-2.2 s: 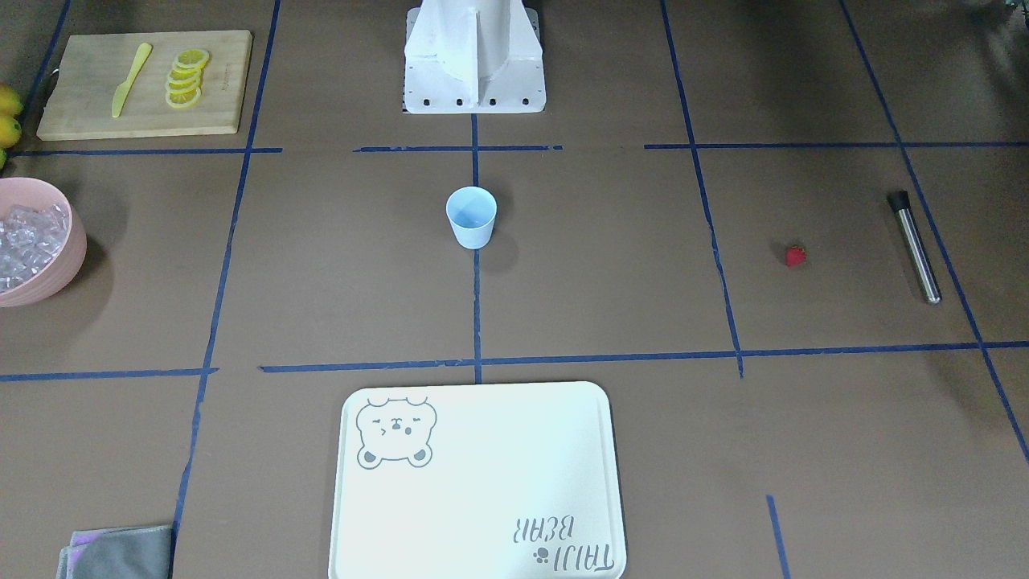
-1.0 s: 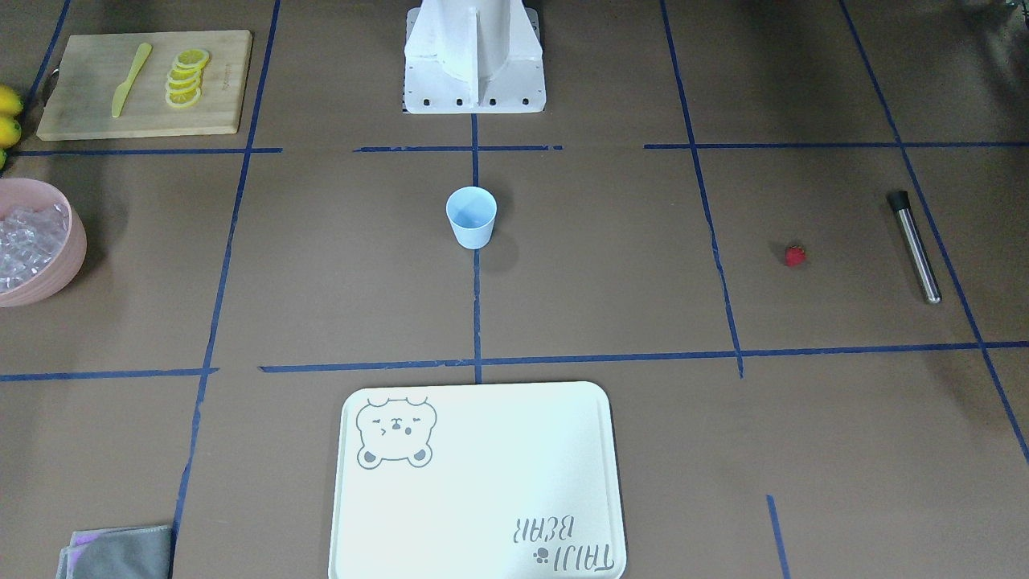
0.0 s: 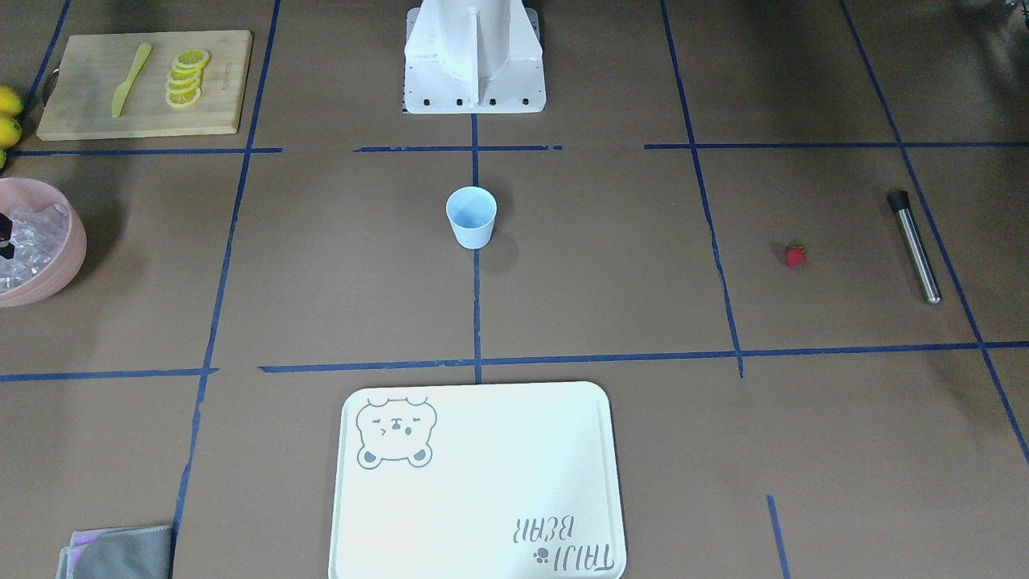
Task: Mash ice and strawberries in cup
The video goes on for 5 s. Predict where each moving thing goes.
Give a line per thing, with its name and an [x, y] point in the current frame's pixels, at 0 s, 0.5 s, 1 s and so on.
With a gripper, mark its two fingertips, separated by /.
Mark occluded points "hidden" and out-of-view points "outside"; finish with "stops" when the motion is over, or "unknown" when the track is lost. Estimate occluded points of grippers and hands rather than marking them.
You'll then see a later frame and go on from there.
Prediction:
clear ice cube: [5, 262] [5, 262] [5, 262] [5, 262] [23, 259] [157, 236] [291, 214] [369, 204] [418, 201] [466, 198] [470, 208]
robot's left gripper: outside outside outside outside outside outside outside outside outside stops
robot's right gripper: [11, 254]/outside [19, 253]/outside [19, 255]/outside [9, 259]/outside outside [82, 228]/[60, 234] [296, 209]/[277, 213] [421, 199]/[404, 202] [472, 202]/[457, 203] [477, 201]/[462, 201] [489, 197]/[451, 198]

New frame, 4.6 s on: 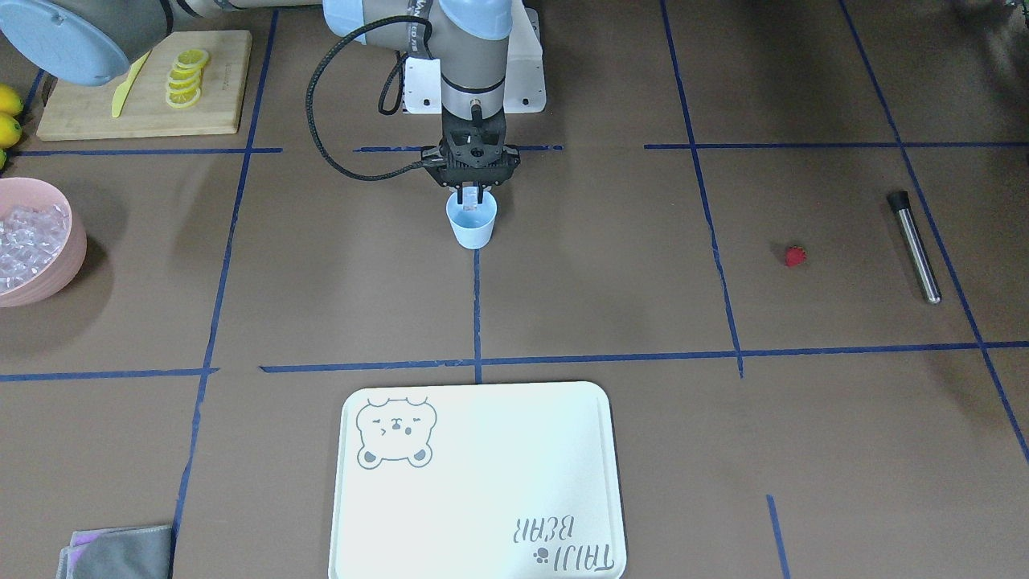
clear ice cube: [471, 198] [469, 209] [468, 219] stops
robot's right gripper: [477, 200]/[462, 201] [492, 196]/[449, 197] [467, 209]/[406, 212] [301, 219]/[231, 234] [135, 219]/[62, 245] [54, 207]/outside [36, 221]/outside [33, 228]/outside [46, 226]/outside [49, 228]/[7, 247] [39, 233]/[18, 243]

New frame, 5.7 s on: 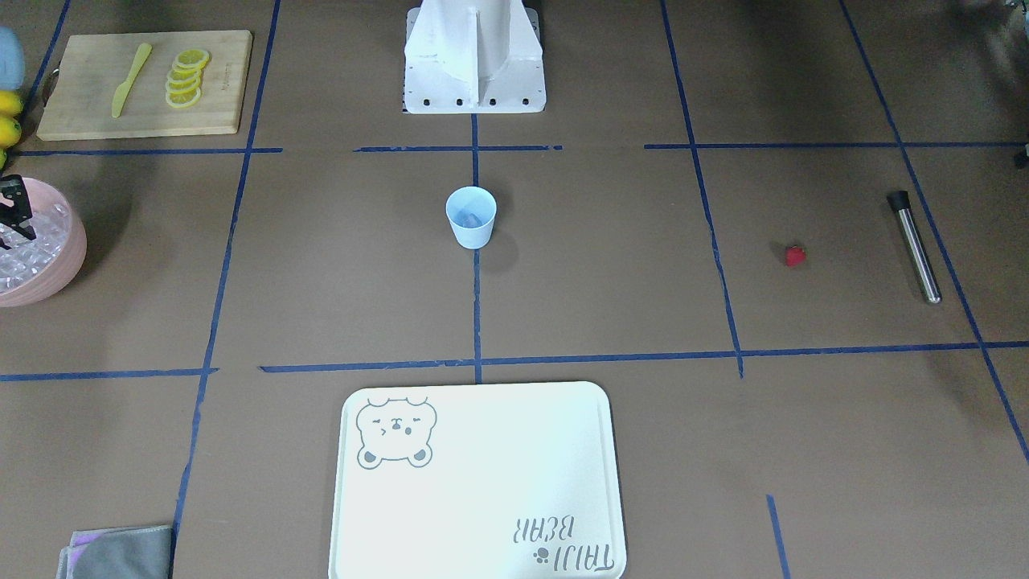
clear ice cube: [21, 244] [104, 247] [190, 248] [309, 231] [428, 213] [476, 209] [474, 214] stops
robot's right gripper: [34, 237]/[14, 245] [114, 255]/[93, 259] [267, 245]/[246, 248] [410, 222]/[392, 224] [487, 208]/[469, 208] [481, 211]/[465, 210] [489, 210]/[451, 207] [480, 217]/[421, 214] [338, 243]/[271, 250] [172, 246]/[100, 263] [41, 219]/outside

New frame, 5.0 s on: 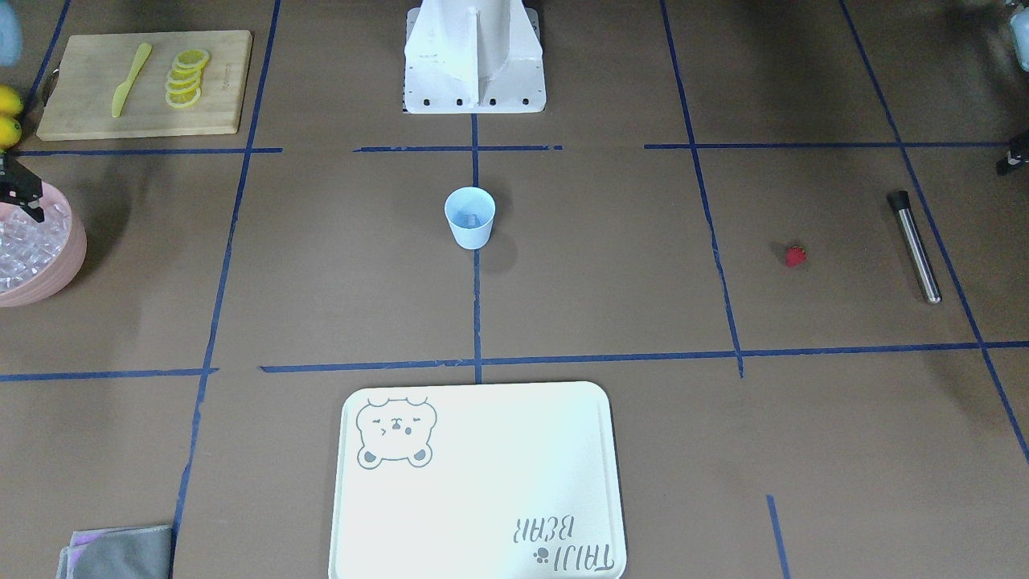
clear ice cube: [10, 246] [10, 246] [10, 246] [10, 246] [13, 245] [16, 244] [120, 241] [318, 236] [375, 229] [433, 222] [471, 217]
robot's right gripper: [45, 221]/outside [14, 222]/outside [8, 234]/outside [3, 234]/outside outside [6, 243]/outside [126, 244]/[104, 249] [336, 234]/[317, 236] [449, 211]/[431, 212] [473, 204]/[456, 204] [485, 201]/[450, 201]

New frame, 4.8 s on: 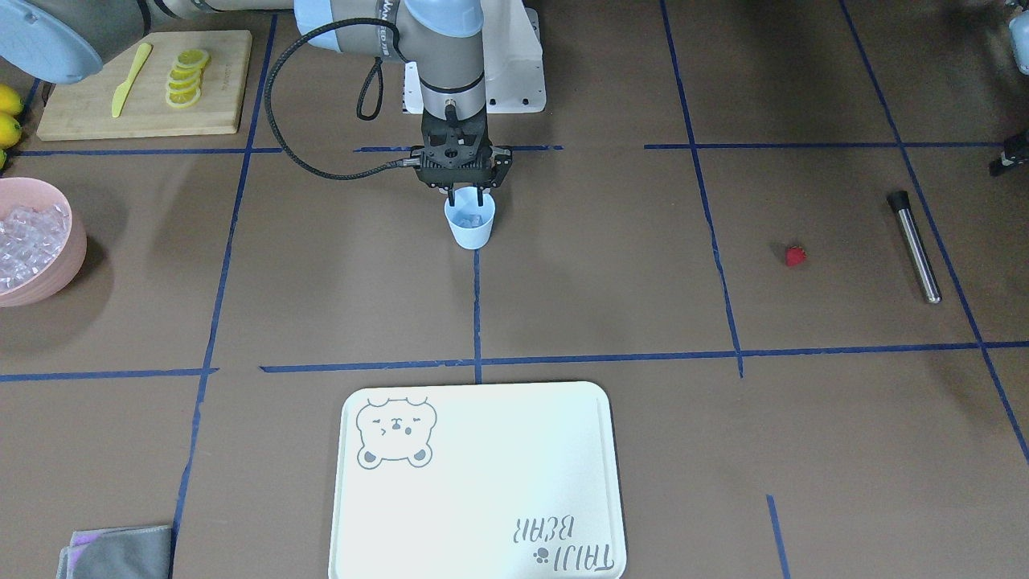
robot's left gripper: outside/[992, 172] outside/[992, 173] outside/[995, 177] outside/[997, 183] outside/[1002, 187] outside/[1004, 188] outside/[1010, 203] [1027, 230]/[967, 213] [927, 247]/[870, 240] [851, 253]/[799, 248] [828, 256]/[777, 251]
robot's right gripper: [478, 203]/[456, 203] [489, 203]/[432, 204] [390, 255]/[324, 260] [181, 293]/[101, 312] outside outside outside stops

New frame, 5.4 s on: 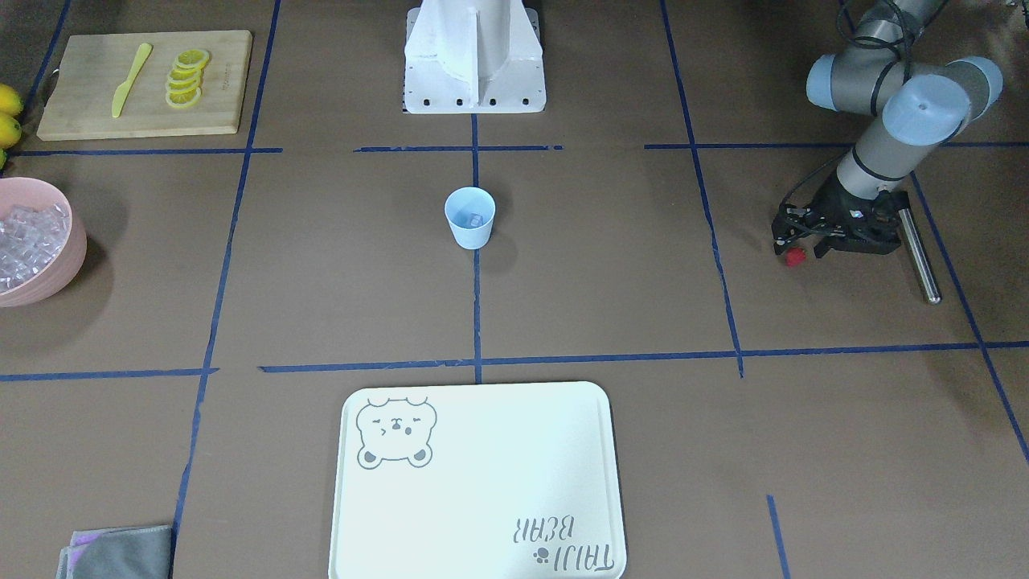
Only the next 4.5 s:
red strawberry: [794, 256] [791, 253] [772, 239] [729, 223] [620, 201] [513, 181] [475, 200] [476, 208] [480, 217] [481, 219]
robot's left gripper: [818, 256]/[774, 252] [799, 256]/[782, 254] [778, 240]/[759, 237] [725, 202]/[704, 200] [614, 162]/[593, 161] [523, 181]/[503, 183] [478, 202]/[459, 204] [484, 202]/[453, 206] [522, 196]/[465, 200] [686, 230]/[625, 226]

